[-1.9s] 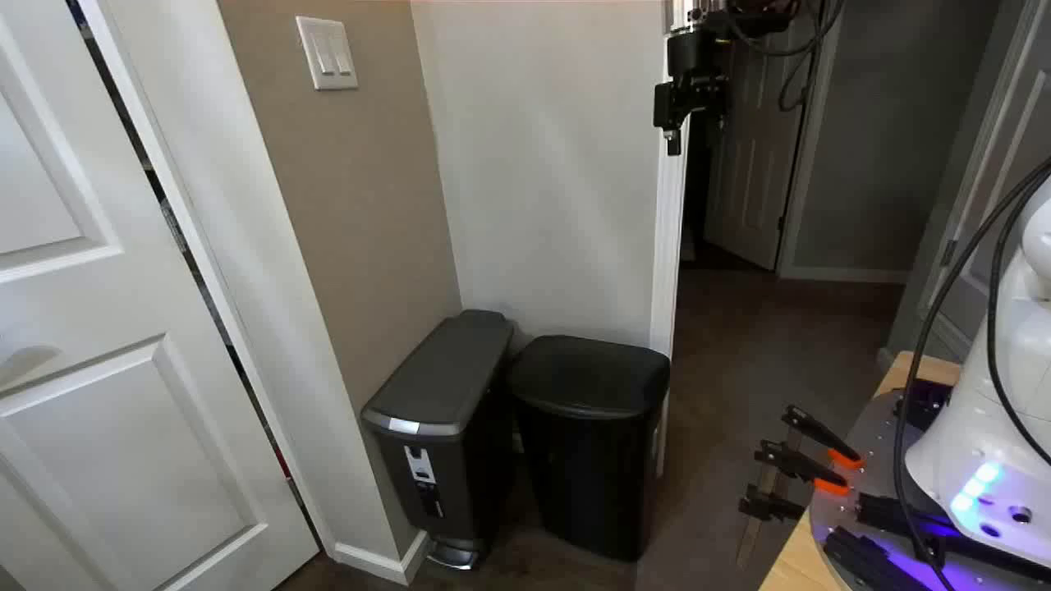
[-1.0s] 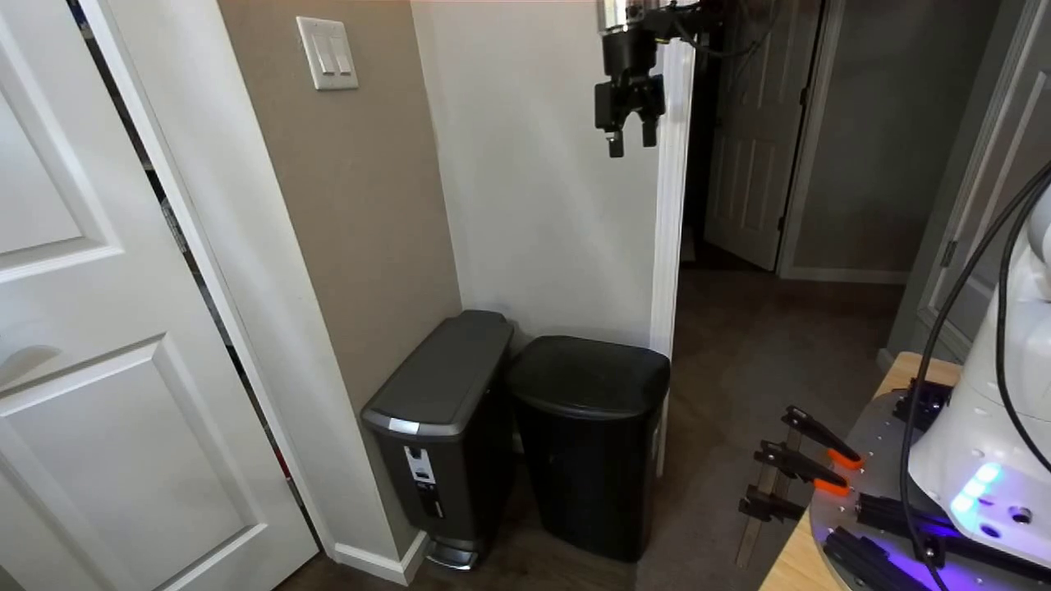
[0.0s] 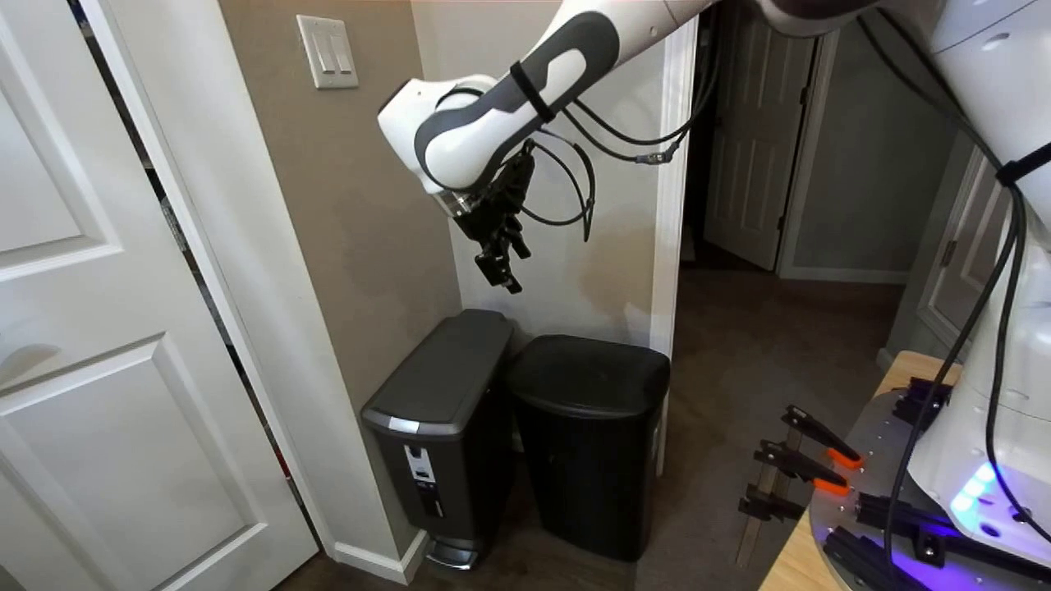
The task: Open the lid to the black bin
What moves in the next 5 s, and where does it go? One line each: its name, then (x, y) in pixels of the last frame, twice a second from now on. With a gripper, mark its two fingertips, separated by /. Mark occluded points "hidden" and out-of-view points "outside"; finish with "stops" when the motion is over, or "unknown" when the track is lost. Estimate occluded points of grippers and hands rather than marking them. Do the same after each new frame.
gripper: (527, 256)/(518, 288) (536, 268)/(527, 300) (533, 273)/(524, 305) (545, 340)/(538, 374) (560, 360)/(554, 393) (558, 360)/(552, 393) (557, 361)/(550, 395) (541, 383)/(535, 417) (531, 395)/(531, 432) (525, 390)/(532, 429) (532, 379)/(540, 417)

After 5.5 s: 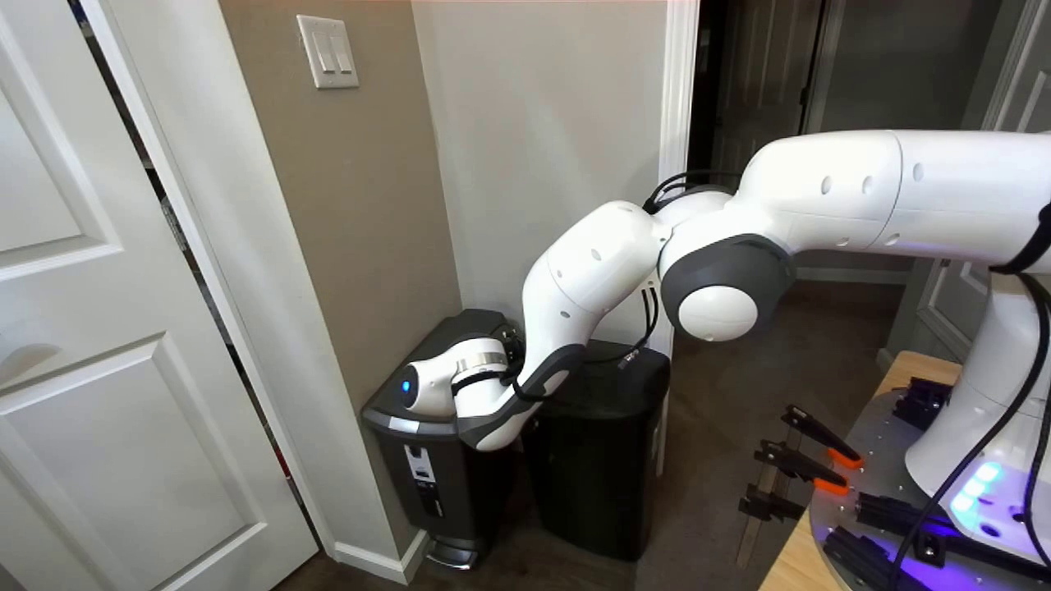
black bin lid: (590, 374) (590, 374) (590, 374) (591, 373) (594, 369) (595, 364) (596, 358) stops
gripper: (533, 379)/(540, 417) (538, 376)/(545, 413) (554, 373)/(558, 409) (558, 382)/(557, 417) (558, 373)/(559, 407) (553, 353)/(562, 387) (552, 336)/(560, 371) (553, 331)/(555, 367) (561, 333)/(556, 369) (565, 333)/(556, 368) (568, 337)/(557, 371)

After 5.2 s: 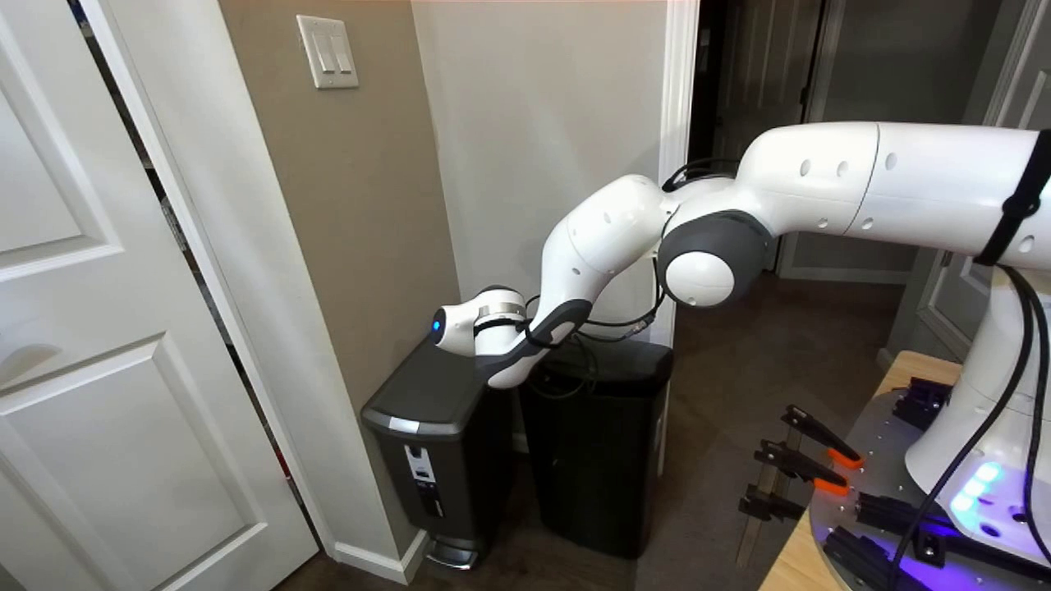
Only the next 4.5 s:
black bin lid: (598, 355) (598, 355) (598, 355) (598, 355) (598, 347) (599, 325) (602, 305) (605, 296) stops
gripper: (568, 338)/(556, 372) (568, 338)/(556, 372) (568, 338)/(556, 372) (567, 339)/(555, 373) (566, 332)/(554, 365) (577, 290)/(560, 319) (590, 252)/(568, 278) (600, 238)/(576, 261) (605, 229)/(580, 251) (598, 227)/(571, 247)

